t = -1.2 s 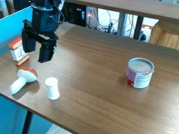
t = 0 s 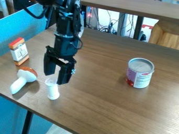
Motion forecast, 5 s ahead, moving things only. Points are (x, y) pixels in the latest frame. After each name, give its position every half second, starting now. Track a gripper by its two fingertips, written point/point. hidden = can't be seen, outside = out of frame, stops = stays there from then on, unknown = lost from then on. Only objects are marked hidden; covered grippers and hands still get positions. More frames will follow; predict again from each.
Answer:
white plastic shaker: (53, 89) (52, 89) (53, 90) (69, 90) (95, 90) (128, 121) (132, 128) (129, 128) stops
black robot gripper: (50, 74)/(62, 83) (46, 80)/(59, 90) (47, 84)/(58, 92) (65, 85)/(73, 94) (89, 84)/(99, 97) (124, 114)/(131, 128) (129, 120)/(136, 133) (126, 121)/(134, 133) (125, 121)/(138, 133) (97, 88)/(109, 111) (45, 74)/(60, 89)

